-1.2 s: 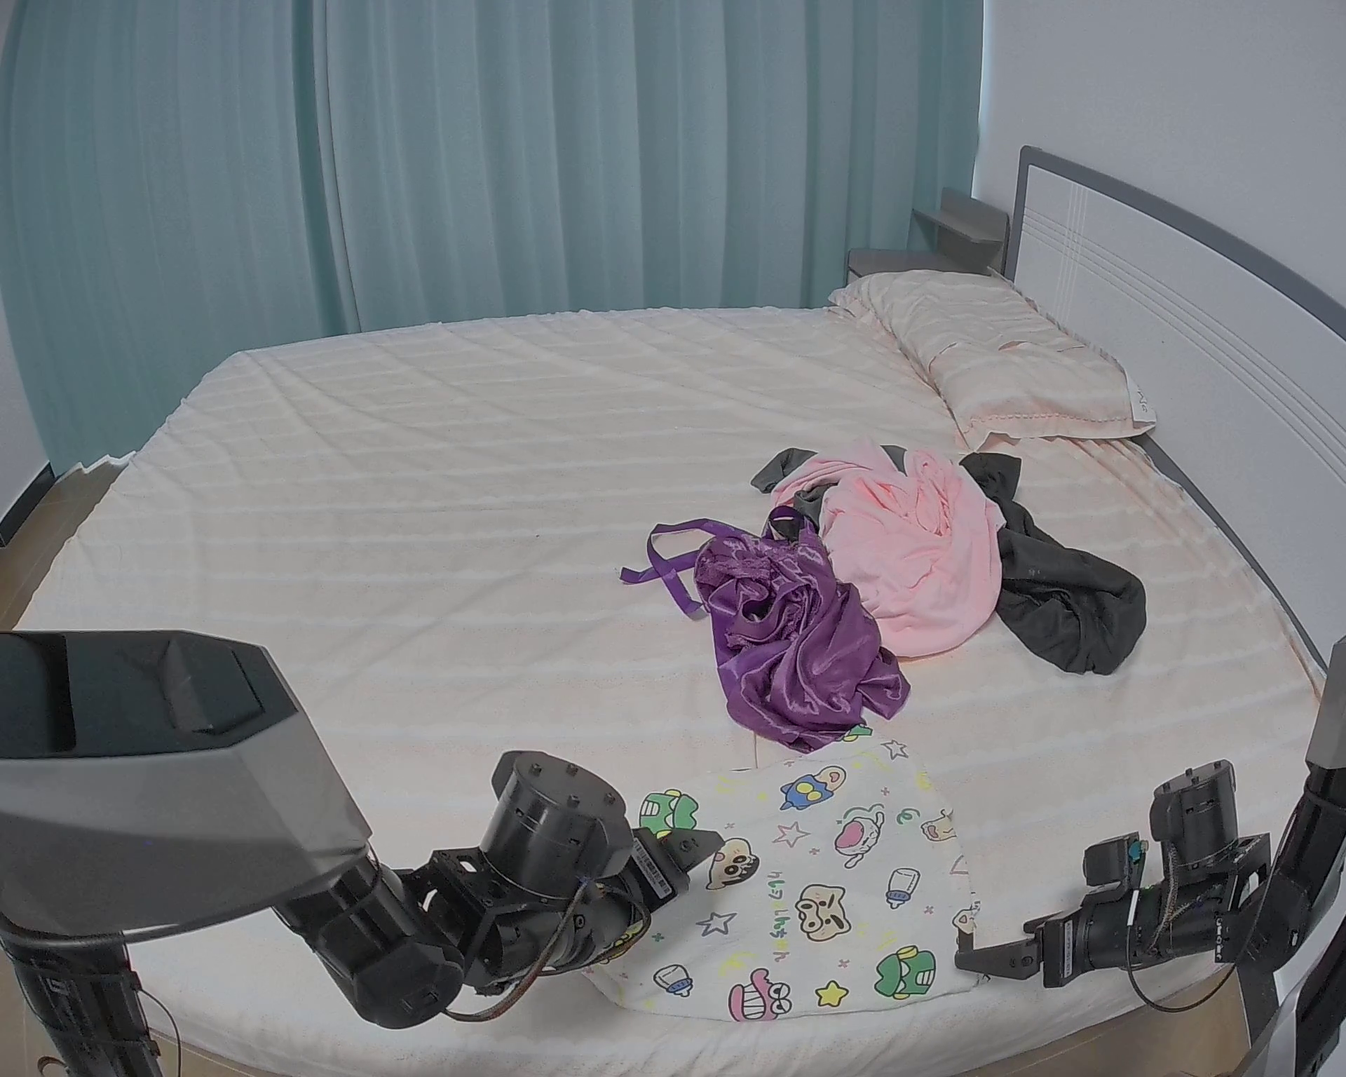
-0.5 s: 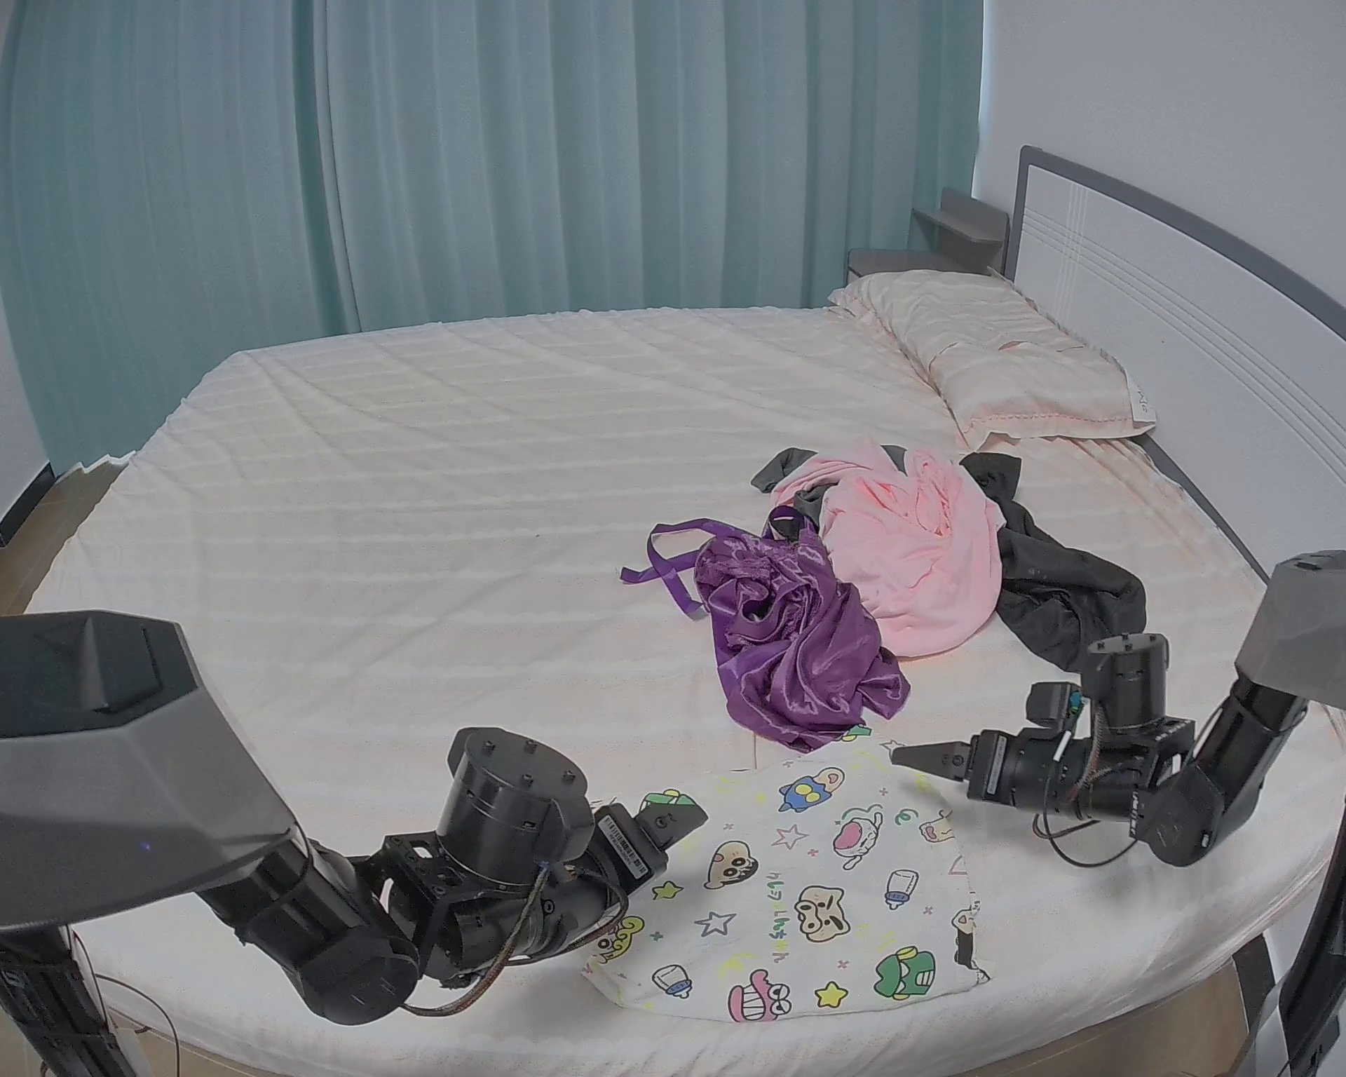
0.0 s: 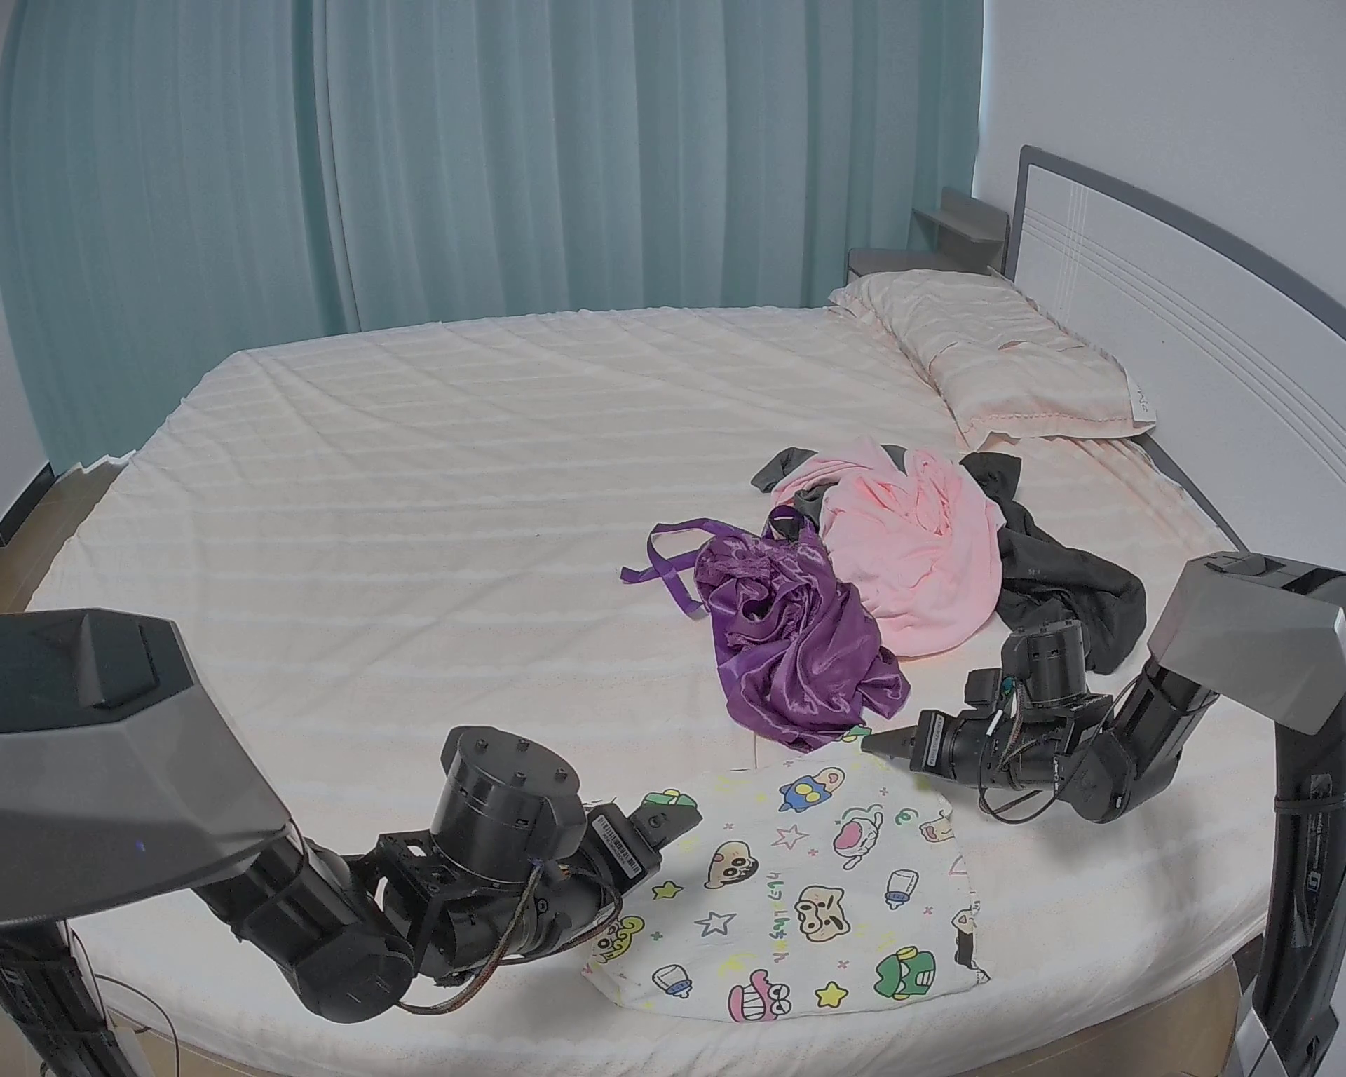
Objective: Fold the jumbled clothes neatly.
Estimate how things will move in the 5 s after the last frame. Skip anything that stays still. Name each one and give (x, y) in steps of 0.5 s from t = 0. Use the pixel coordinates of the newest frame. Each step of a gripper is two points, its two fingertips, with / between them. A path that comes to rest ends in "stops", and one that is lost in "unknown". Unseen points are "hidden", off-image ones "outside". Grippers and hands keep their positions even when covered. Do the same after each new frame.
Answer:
robot's left gripper: (607, 886)/(692, 816) (609, 893)/(695, 826) (627, 864)/(706, 790) (652, 909)/(740, 847) (621, 898)/(711, 837) (398, 722)/(485, 642) (126, 720)/(197, 643) outside/(5, 720) outside outside/(18, 857) (38, 880)/(132, 918)
robot's right gripper: (865, 740)/(903, 752) (889, 727)/(893, 729) (879, 721)/(941, 745) (912, 736)/(975, 761) (982, 733)/(1047, 758) (1117, 707)/(1173, 722) (1230, 831)/(1277, 820) (1271, 885)/(1331, 850) (1273, 897)/outside (1272, 899)/outside (1282, 890)/outside

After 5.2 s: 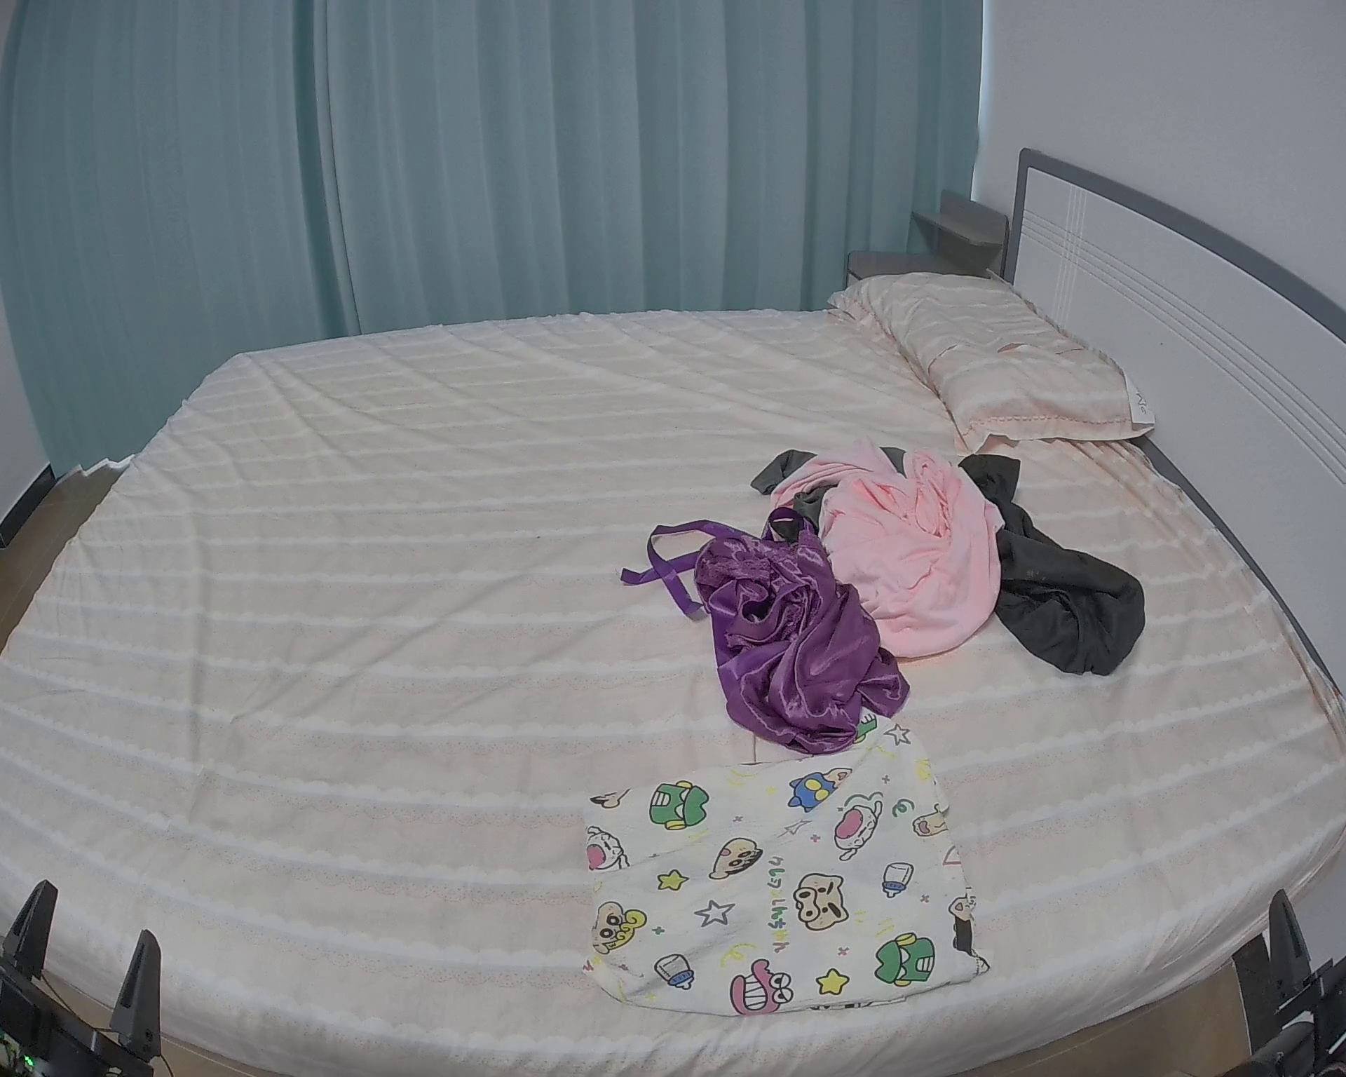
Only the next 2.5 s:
robot's left gripper: (51, 886)/(147, 933) (44, 885)/(133, 926) (25, 886)/(106, 906) (38, 884)/(127, 921) stops
robot's right gripper: (1282, 889)/outside (1255, 925)/(1326, 852) (1248, 927)/(1333, 848) (1262, 909)/(1333, 859) stops

